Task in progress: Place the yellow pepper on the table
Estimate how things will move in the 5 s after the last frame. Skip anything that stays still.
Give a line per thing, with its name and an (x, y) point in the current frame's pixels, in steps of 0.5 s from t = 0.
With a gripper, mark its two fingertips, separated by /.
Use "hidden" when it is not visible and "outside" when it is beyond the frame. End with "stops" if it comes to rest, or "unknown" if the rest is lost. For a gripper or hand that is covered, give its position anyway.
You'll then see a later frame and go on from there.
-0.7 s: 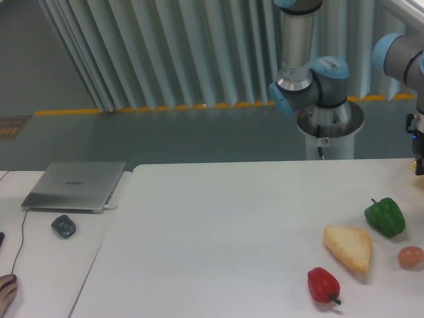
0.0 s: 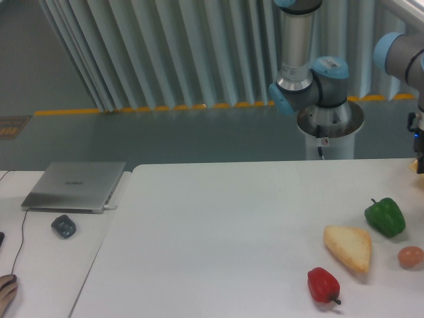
gripper: outside/(422, 174) outside outside outside outside outside outside outside outside outside outside

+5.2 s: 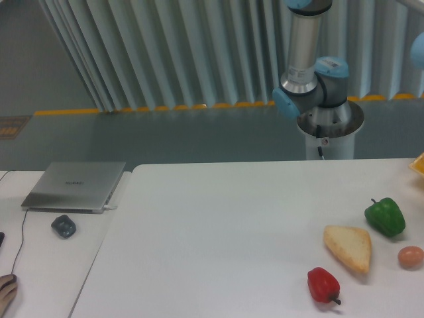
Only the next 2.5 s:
gripper: outside outside outside outside outside/(417, 212) outside/(423, 185)

